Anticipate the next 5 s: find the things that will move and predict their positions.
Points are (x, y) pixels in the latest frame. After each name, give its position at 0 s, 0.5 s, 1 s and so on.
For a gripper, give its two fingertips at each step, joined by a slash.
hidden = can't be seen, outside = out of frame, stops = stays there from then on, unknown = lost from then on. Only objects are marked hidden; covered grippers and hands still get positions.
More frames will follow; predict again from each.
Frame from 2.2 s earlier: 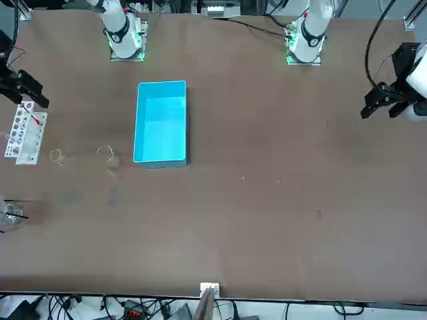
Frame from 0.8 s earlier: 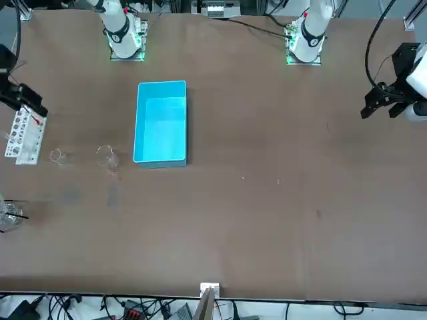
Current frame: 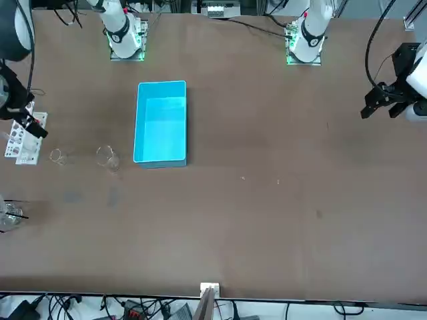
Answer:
left gripper: (45, 135)/(21, 124) (41, 148)/(26, 131) (38, 156)/(29, 134) (35, 159)/(32, 133) (31, 155)/(36, 129) (26, 148)/(35, 125) (22, 141)/(32, 122) (20, 138)/(29, 120) (20, 136)/(29, 119) stops

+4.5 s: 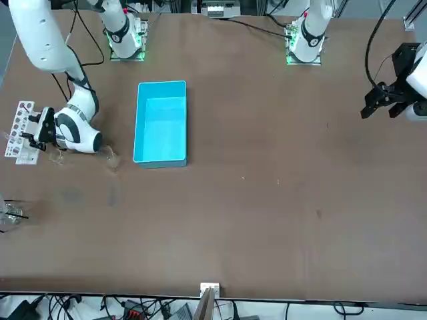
left gripper: (21, 135)/(29, 118) (19, 134)/(26, 118) (17, 134)/(24, 118) (14, 132)/(20, 118) (13, 131)/(18, 117) (13, 130)/(17, 118) (13, 128)/(16, 119) (13, 128)/(16, 120) stops

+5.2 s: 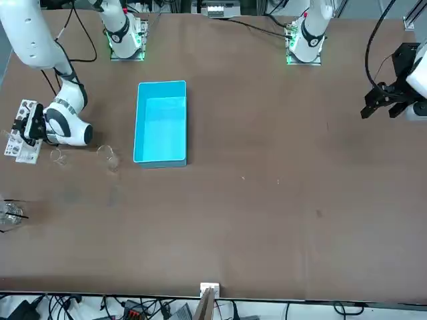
clear glass test tube: (19, 126) (18, 126) (15, 125) (11, 123) (7, 122) (3, 120) (1, 119) hidden hidden (3, 130) (8, 138)
left gripper: (12, 127)/(14, 122) (11, 126)/(13, 121) (8, 124)/(10, 119) (3, 123)/(6, 117) (0, 121)/(2, 116) (0, 120)/(0, 114) (0, 117)/(0, 112) (0, 116)/(0, 110) (0, 123)/(0, 118) (0, 130)/(0, 125) (2, 138)/(3, 133)

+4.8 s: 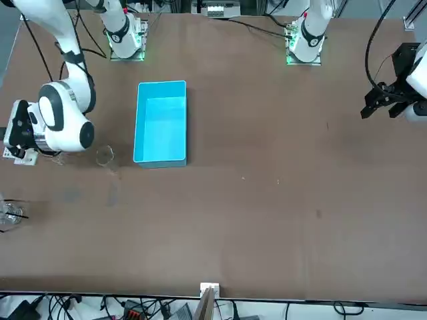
clear glass test tube: (5, 135) (11, 141) (15, 144) (39, 147) (62, 149) (75, 150) (78, 149) (82, 150) (85, 150) (87, 151) (95, 151)
left gripper: (0, 135)/(0, 129) (5, 142)/(7, 137) (9, 145)/(11, 139) (33, 147)/(34, 141) (56, 149)/(57, 144) (69, 150)/(70, 144) (72, 148)/(74, 143) (76, 149)/(78, 144) (80, 150)/(82, 145) (82, 150)/(84, 145) (84, 154)/(87, 144)

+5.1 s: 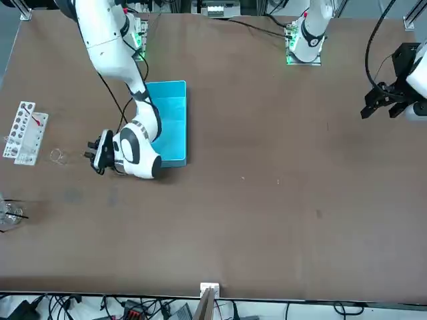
clear glass test tube: (97, 151) hidden hidden hidden (107, 151) stops
left gripper: (85, 155)/(88, 144) (82, 161)/(90, 138) (76, 159)/(84, 134) (41, 149)/(55, 121) (7, 138)/(27, 109) (1, 123)/(15, 99) (0, 116)/(13, 92) (9, 113)/(20, 89) (13, 114)/(23, 93) (15, 117)/(24, 96) (18, 118)/(27, 98)

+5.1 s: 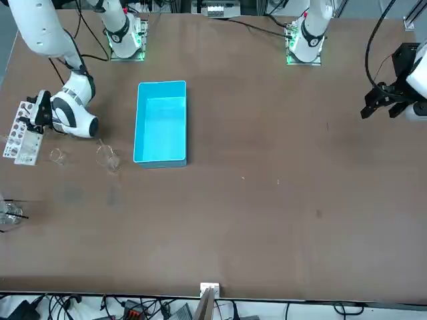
left gripper: (19, 119)/(27, 99) (18, 117)/(25, 98) (17, 115)/(23, 99) (17, 114)/(23, 100) (17, 114)/(22, 101) (18, 114)/(22, 103) (18, 113)/(22, 104) (18, 112)/(21, 106) stops

